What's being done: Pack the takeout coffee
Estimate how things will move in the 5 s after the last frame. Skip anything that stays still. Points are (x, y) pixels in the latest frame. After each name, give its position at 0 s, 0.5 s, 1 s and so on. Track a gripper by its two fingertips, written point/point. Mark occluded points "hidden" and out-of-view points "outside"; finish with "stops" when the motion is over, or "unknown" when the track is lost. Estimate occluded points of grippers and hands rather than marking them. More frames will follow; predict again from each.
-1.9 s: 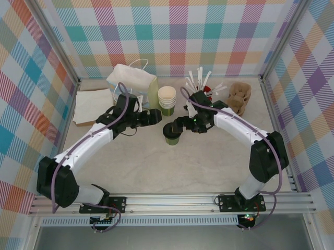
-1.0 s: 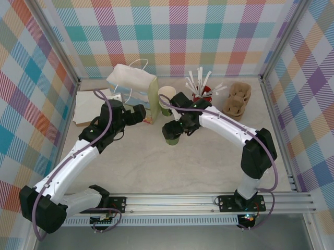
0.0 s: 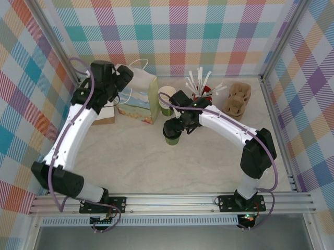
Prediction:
printed paper bag with handles: (134, 94) (134, 94) (135, 94) (135, 99) (134, 105) (137, 112) (143, 121) stops
brown pulp cup carrier: (237, 99) (237, 99) (237, 99) (237, 100) (237, 100) (236, 101) (236, 101) (236, 101) (237, 99) (235, 90) (213, 82)
robot's left gripper: (115, 89)/(127, 74) (122, 95)/(130, 84) (126, 91)/(126, 90) (117, 85)/(117, 85) (112, 97)/(112, 97) (120, 111)/(120, 111) (127, 115)/(128, 115) (125, 114)/(133, 111) (120, 105)/(133, 100) (123, 91)/(134, 88) (162, 91)/(171, 90)
robot's right gripper: (170, 131)/(187, 125) (171, 132)/(189, 126) (179, 125)/(197, 120) (198, 115)/(217, 115) (229, 105)/(246, 112) (237, 106)/(249, 113) (236, 105)/(244, 110) (237, 108)/(241, 110) (239, 107)/(240, 107) (239, 103)/(239, 103) (216, 98)/(216, 98)

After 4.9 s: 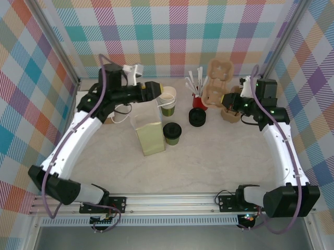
brown pulp cup carrier: (217, 83) (199, 79) (196, 79) (191, 80) (186, 81) (180, 81) (179, 86) (179, 86) (179, 86) (179, 86) (171, 85)
robot's left gripper: (154, 91)/(163, 89) (177, 89)/(185, 88) (183, 91)/(188, 90) (185, 90)/(186, 90) (178, 92)/(178, 92) (170, 93)/(170, 93) (170, 98)/(170, 98) (170, 98)/(170, 98) (170, 98)/(170, 98) (165, 97)/(170, 97) (120, 90)/(131, 87)
robot's right gripper: (221, 99)/(222, 99) (205, 95)/(206, 95) (202, 95)/(202, 95) (201, 95)/(203, 95) (203, 95)/(214, 94) (197, 95)/(212, 82) (179, 96)/(185, 74) (177, 96)/(179, 81) (178, 92)/(179, 83) (178, 91)/(179, 85) (173, 90)/(174, 83)

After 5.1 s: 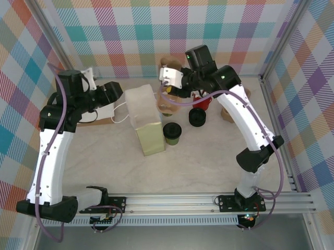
printed paper bag with handles: (146, 119) (146, 119) (146, 119) (146, 119) (146, 120) (146, 123) (147, 126) (147, 129) stops
brown pulp cup carrier: (170, 85) (148, 85) (146, 86) (144, 92) (143, 101) (145, 106) (146, 111) (147, 118) (149, 122) (149, 124) (149, 129)
robot's left gripper: (110, 93)/(121, 88) (116, 109)/(126, 102) (124, 110)/(130, 106) (128, 109)/(129, 108) (129, 108)/(130, 108) (129, 108)/(129, 108) (130, 108)/(130, 108) (130, 110)/(130, 110) (129, 113)/(129, 113) stops
robot's right gripper: (168, 89)/(168, 83) (147, 89)/(148, 83) (144, 90)/(144, 85) (142, 95)/(142, 90) (145, 107)/(144, 103) (145, 112)/(145, 108) (147, 119)/(147, 115) (148, 124)/(148, 120) (150, 127)/(150, 124) (150, 129)/(150, 124) (148, 128)/(148, 118)

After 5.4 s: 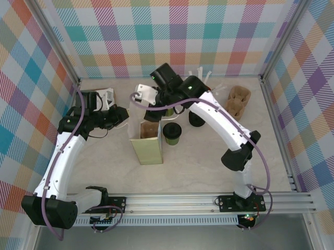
printed paper bag with handles: (146, 129) (146, 129) (146, 129) (146, 128) (145, 129) (137, 134) (130, 140) (129, 139) (129, 139) (130, 139) (137, 137)
brown pulp cup carrier: (150, 135) (150, 135) (150, 135) (150, 134) (148, 135) (140, 141) (132, 147) (131, 147) (131, 147) (132, 146) (139, 144)
green cup with black lid: (172, 133) (172, 133) (172, 133) (172, 133) (172, 133) (172, 133) (172, 133) (172, 133) (172, 133) (173, 133) (185, 128)
robot's left gripper: (128, 116)/(130, 115) (122, 105)/(131, 101) (126, 87)/(137, 90) (137, 91)/(146, 100) (141, 99)/(141, 99) (124, 115)/(124, 115) (105, 120)/(105, 120) (103, 120)/(103, 120) (103, 120)/(103, 120) (104, 120)/(104, 120) (110, 117)/(110, 117)
robot's right gripper: (146, 115)/(150, 100) (179, 97)/(196, 85) (195, 113)/(214, 111) (196, 112)/(214, 111) (196, 116)/(214, 114) (187, 125)/(204, 121) (171, 134)/(187, 127) (168, 138)/(184, 130) (165, 138)/(181, 130) (166, 137)/(179, 130) (173, 133)/(186, 126)

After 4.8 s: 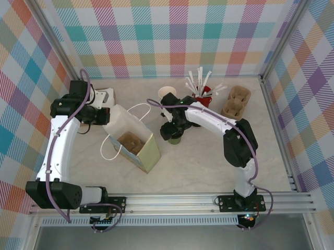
printed paper bag with handles: (132, 138) (144, 134) (161, 128) (178, 122) stops
brown pulp cup carrier: (134, 145) (145, 142) (160, 136) (176, 130) stops
green cup with black lid: (174, 133) (202, 120) (212, 115) (222, 110) (197, 107) (181, 109) (177, 115) (179, 119) (182, 122) stops
robot's left gripper: (107, 118)/(107, 118) (121, 115)/(121, 115) (148, 104)/(148, 104) (159, 101)/(159, 101) (160, 101)/(160, 101) (161, 101)/(161, 101) (161, 102)/(161, 102) (162, 102)/(162, 102) (160, 102)/(162, 102) (153, 105)/(159, 106) (152, 104)/(158, 105)
robot's right gripper: (167, 137)/(180, 129) (194, 123)/(209, 119) (209, 118)/(225, 116) (213, 111)/(231, 109) (193, 104)/(210, 99) (173, 109)/(189, 103) (168, 117)/(183, 111) (172, 121)/(187, 114) (174, 126)/(188, 119) (174, 128)/(188, 120) (174, 129)/(188, 121)

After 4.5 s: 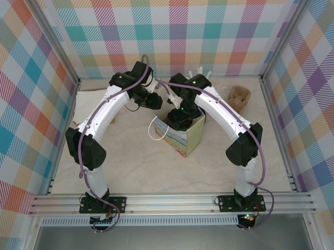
robot's right gripper: (174, 128)/(188, 120) (174, 129)/(188, 121) (177, 130)/(189, 121) stops

